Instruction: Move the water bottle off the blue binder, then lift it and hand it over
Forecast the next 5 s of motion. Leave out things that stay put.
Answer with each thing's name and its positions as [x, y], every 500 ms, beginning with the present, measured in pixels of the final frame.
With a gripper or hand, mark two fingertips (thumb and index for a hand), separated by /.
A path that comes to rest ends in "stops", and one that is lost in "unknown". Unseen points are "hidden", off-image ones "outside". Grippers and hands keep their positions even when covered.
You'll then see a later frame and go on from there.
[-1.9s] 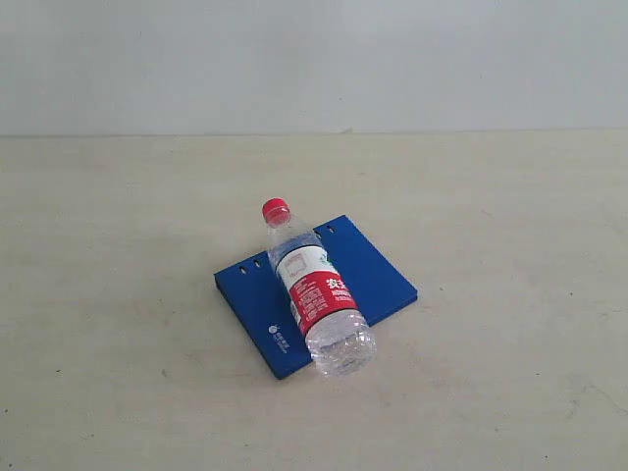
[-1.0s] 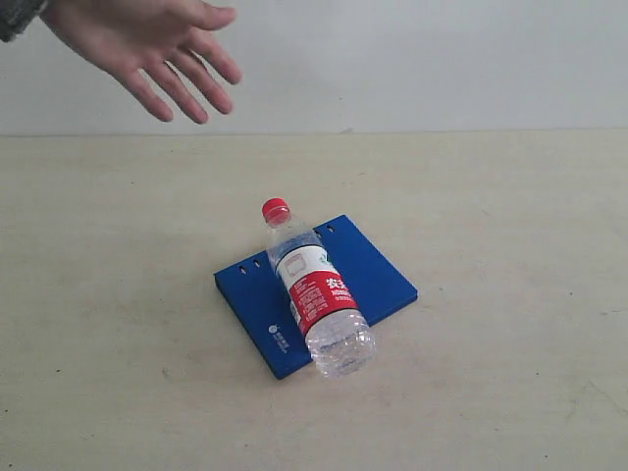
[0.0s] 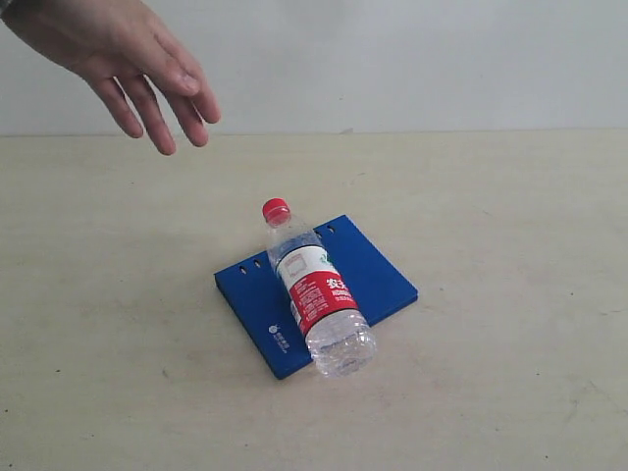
clear water bottle with red cap: [316, 289] [316, 289] [316, 289] [316, 290] [325, 289] [345, 286] [448, 212] [552, 134] [534, 149] [546, 148] [547, 148]
right gripper: outside [281, 256]/[294, 235] [253, 221]/[282, 214] [223, 196]/[267, 202] [226, 210]/[270, 217] [242, 208]/[289, 219] [356, 133]/[405, 143] [476, 52]/[526, 63] [477, 63]/[512, 78] [486, 40]/[510, 59] outside
human hand: [194, 87]/[215, 119] [199, 25]/[225, 71] [194, 0]/[221, 26] [184, 0]/[213, 0] [186, 0]/[217, 0] [199, 0]/[231, 1] [201, 0]/[232, 1] [203, 0]/[232, 4] [218, 0]/[246, 37] [213, 0]/[240, 29] [211, 0]/[241, 22]

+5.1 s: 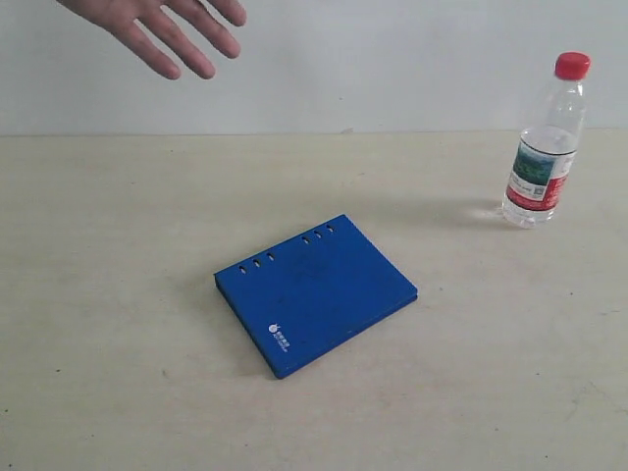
blue ring binder: [315, 293] [315, 293] [315, 293] [315, 293] [315, 293] [315, 293] [323, 301] [344, 320] [355, 329] [361, 332] [367, 332]
left gripper: outside outside outside [61, 288]/[65, 305] [147, 287]/[148, 302] [225, 255]/[225, 267] [243, 221]/[238, 236] [285, 260]/[270, 281] [299, 276]/[279, 297] [298, 281]/[275, 299] [307, 285]/[286, 303]
right gripper: outside [363, 198]/[349, 183] [369, 275]/[398, 277] [373, 323]/[419, 330] [365, 294]/[396, 310] [355, 268]/[367, 298] [350, 289]/[360, 326] [343, 304]/[351, 347] [376, 298]/[376, 345] [428, 280]/[418, 331] [417, 289]/[414, 331]
human hand: [211, 0]/[241, 22] [123, 0]/[152, 0] [123, 0]/[153, 0] [114, 0]/[144, 0] [87, 0]/[115, 0] [64, 0]/[88, 0] outside outside outside outside outside

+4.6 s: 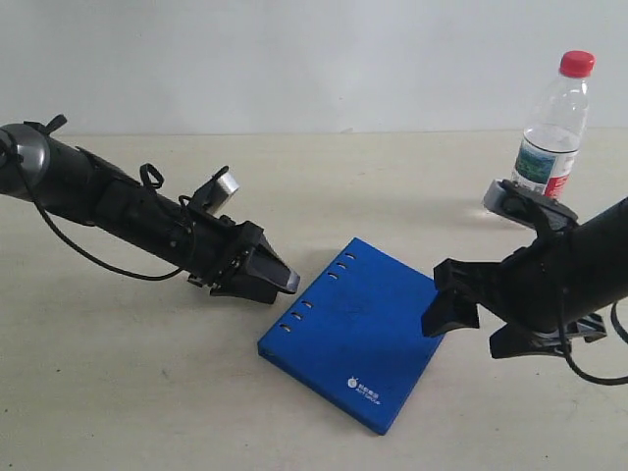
blue ring binder: [362, 333] [368, 332] [373, 331] [379, 330] [370, 348] [361, 346] [352, 344] [352, 334] [353, 323] [324, 316] [327, 332]
left gripper: [297, 282]/[275, 299] [309, 286]/[288, 304] [321, 291]/[302, 308] [334, 295]/[316, 313] [328, 296]/[314, 311] [332, 282]/[316, 302] [337, 268]/[318, 292] [365, 256]/[346, 275] [353, 246]/[339, 264] [313, 248]/[301, 263] [321, 259]/[308, 272]
right gripper: [439, 277]/[427, 329] [412, 292]/[411, 332] [386, 308]/[394, 335] [359, 324]/[378, 339] [347, 351]/[365, 364] [345, 350]/[363, 364] [343, 350]/[361, 363] [346, 350]/[364, 363] [359, 355]/[375, 365] [395, 350]/[404, 362] [401, 312]/[410, 325]

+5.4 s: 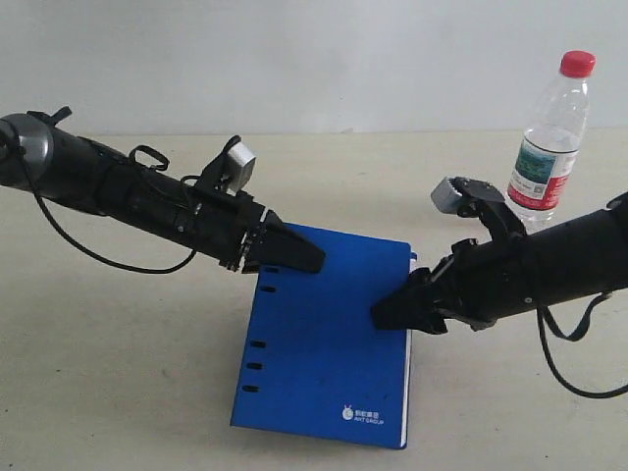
blue ring binder: [327, 335] [312, 350] [311, 340] [284, 297] [221, 243] [177, 178] [137, 110] [120, 90] [188, 29] [302, 7] [331, 4]
left gripper: [324, 261]/[310, 275] [325, 269]/[312, 282] [330, 260]/[316, 273] [313, 220]/[300, 232] [261, 167]/[249, 174] [233, 101]/[216, 106] [210, 31]/[186, 35] [169, 10]/[132, 10] [249, 33]/[162, 29] [229, 95]/[129, 82] [137, 196]/[43, 167]
right gripper: [373, 314]/[388, 326] [379, 320]/[389, 332] [413, 323]/[422, 337] [473, 316]/[483, 334] [516, 315]/[530, 335] outside outside outside outside outside outside
human hand: outside outside outside outside [206, 0]/[237, 0] [204, 0]/[234, 1] [201, 0]/[231, 2] [167, 0]/[191, 15] outside outside outside

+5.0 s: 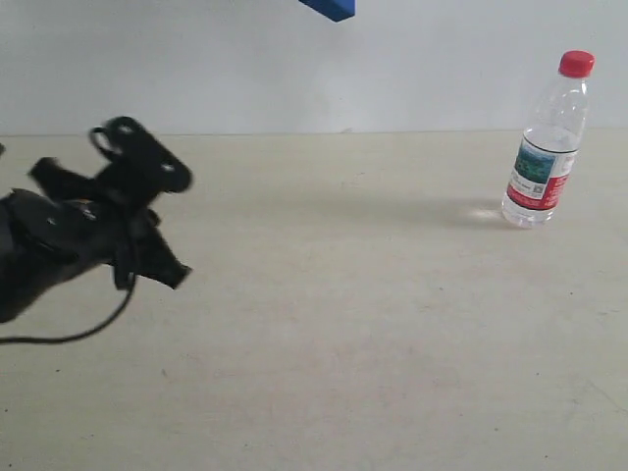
blue ring binder: [331, 4] [314, 10] [298, 16] [257, 25] [320, 16] [272, 23] [261, 18] [259, 19] [253, 22] [247, 26] [244, 27]

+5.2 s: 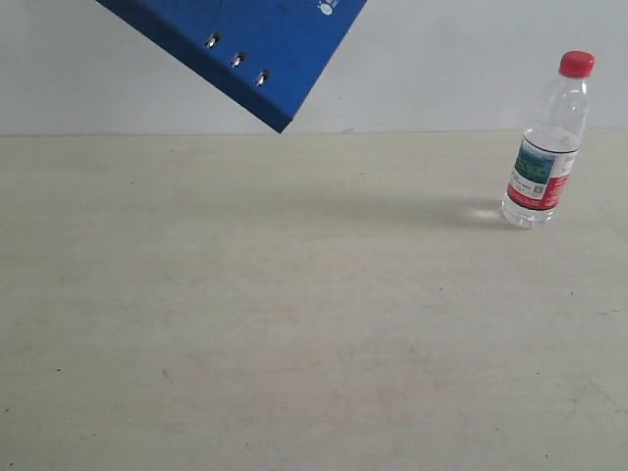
blue ring binder: [243, 27] [239, 34] [232, 40] [225, 45] [225, 48] [222, 54] [212, 56] [206, 46] [214, 42] [221, 46] [228, 50]

